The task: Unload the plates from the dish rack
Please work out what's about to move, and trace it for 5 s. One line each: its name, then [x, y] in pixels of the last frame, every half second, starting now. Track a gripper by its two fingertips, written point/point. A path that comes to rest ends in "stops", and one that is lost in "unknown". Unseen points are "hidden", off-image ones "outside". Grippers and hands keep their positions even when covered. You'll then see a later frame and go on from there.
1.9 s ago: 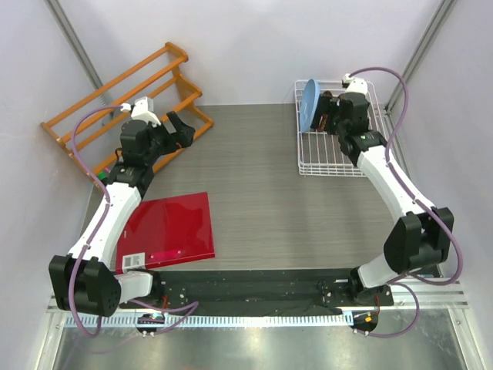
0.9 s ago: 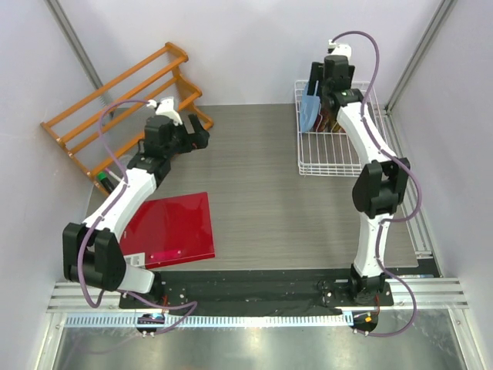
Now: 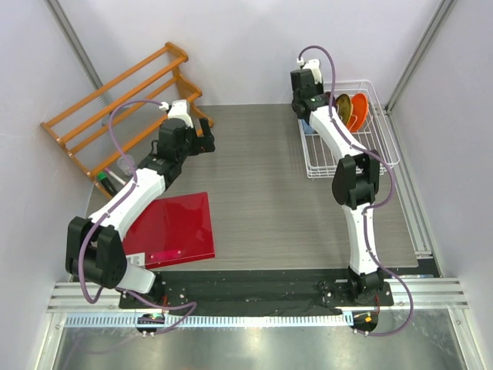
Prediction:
light blue plate: [310, 106] [302, 95] [288, 91] [256, 143] [244, 149] [248, 150] [242, 164] [236, 172] [232, 173] stops
robot's left gripper: [187, 140]/[213, 137] [185, 142]/[212, 138] [196, 140]/[221, 137] [210, 142]/[231, 139] [213, 150]/[230, 146] [222, 148]/[222, 148] [217, 163]/[218, 163] [211, 170]/[211, 170] [193, 169]/[216, 164] [201, 146]/[225, 143] [208, 145]/[230, 143]
robot's right gripper: [320, 101]/[323, 101] [320, 94]/[322, 94] [316, 84]/[318, 84] [279, 140]/[282, 140] [268, 145]/[270, 145] [272, 146]/[274, 146] [282, 137]/[297, 141] [302, 133]/[318, 137] [320, 123]/[340, 127] [336, 101]/[357, 104] [333, 103]/[351, 104]

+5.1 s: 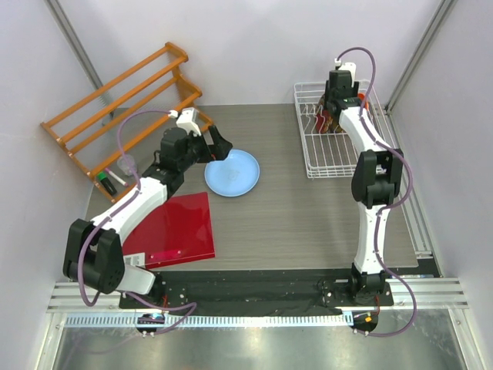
red floral plate: [326, 112] [326, 112] [325, 113] hidden [307, 109] [273, 141] [260, 146] [257, 146] [254, 149] [246, 153] [231, 167]
robot's left gripper: [209, 146]/[231, 144] [210, 147]/[232, 145] [209, 148]/[231, 146] [207, 149]/[230, 147] [214, 145]/[236, 143] [228, 153]/[246, 149] [238, 149]/[242, 148] [238, 147]/[238, 147] [233, 148]/[233, 148] [225, 152]/[226, 151] [214, 163]/[214, 163]
robot's right gripper: [334, 104]/[349, 105] [335, 110]/[336, 110] [334, 109]/[334, 109] [340, 101]/[340, 101] [329, 102]/[330, 102] [282, 145]/[283, 145] [272, 147]/[273, 147] [270, 146]/[272, 147] [263, 149]/[271, 152] [264, 149]/[272, 152] [266, 143]/[274, 147]

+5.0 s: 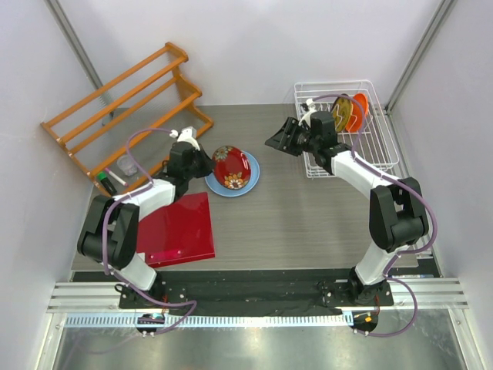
yellow patterned plate: [342, 113] [342, 113] hidden [342, 113] [342, 113] [341, 113] [340, 113] hidden [296, 126] [265, 138] [261, 143]
robot's left gripper: [214, 163]/[214, 163] [210, 169]/[219, 166] [206, 165]/[225, 160] [219, 150]/[239, 148] [221, 150]/[240, 149] [221, 150]/[240, 149] [219, 150]/[239, 149] [219, 150]/[238, 149] [230, 147]/[246, 145] [236, 152]/[250, 149] [244, 148]/[245, 147]
robot's right gripper: [266, 143]/[274, 147] [273, 142]/[282, 145] [317, 118]/[334, 122] [347, 100]/[364, 103] [352, 108]/[356, 108] [351, 113]/[352, 113] [345, 112]/[347, 111] [358, 95]/[359, 95] [306, 135]/[307, 135] [278, 142]/[278, 143] [273, 149]/[274, 149]

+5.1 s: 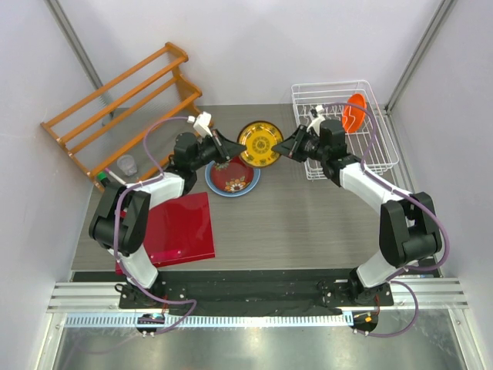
yellow patterned plate: [260, 144] [253, 149] [237, 158] [232, 168] [231, 172] stops
orange plate: [354, 113] [354, 113] [354, 113] [354, 113] [354, 113] [354, 113] [353, 113] [353, 114] [354, 114] hidden [290, 133]
robot's left gripper: [244, 147]/[245, 147] [239, 149]/[239, 149] [221, 157]/[221, 157] [217, 167]/[218, 167] [208, 172]/[224, 168] [207, 167]/[229, 163] [211, 160]/[232, 157] [212, 160]/[233, 157] [211, 160]/[232, 157] [214, 160]/[234, 157] [224, 151]/[241, 148]
robot's right gripper: [273, 149]/[274, 149] [265, 151]/[275, 156] [278, 145]/[291, 150] [308, 132]/[324, 138] [336, 116]/[356, 122] [350, 111]/[370, 115] [361, 114]/[374, 115] [362, 114]/[363, 114] [369, 111]/[370, 111] [358, 108]/[358, 108] [306, 138]/[307, 138]

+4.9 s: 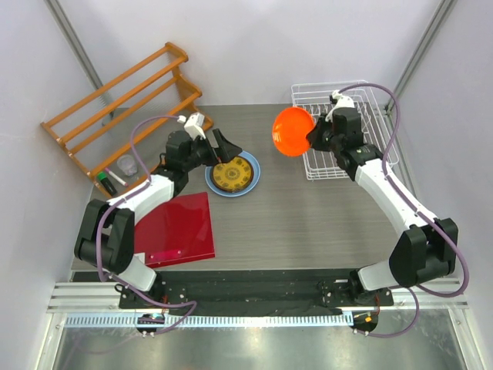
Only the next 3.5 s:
orange plate: [293, 131] [267, 145] [257, 148] [252, 151] [235, 156] [231, 167] [233, 171] [233, 171]
robot's left gripper: [223, 151]/[241, 149] [231, 152]/[246, 150] [241, 149]/[243, 149] [238, 152]/[239, 152] [218, 156]/[219, 156] [215, 164]/[216, 164] [205, 171]/[226, 165] [188, 151]/[212, 147]
robot's right gripper: [309, 136]/[310, 136] [280, 150]/[281, 150] [272, 154]/[273, 154] [262, 158]/[270, 161] [278, 152]/[292, 156] [284, 150]/[299, 154] [291, 151]/[306, 155] [318, 157]/[339, 160]

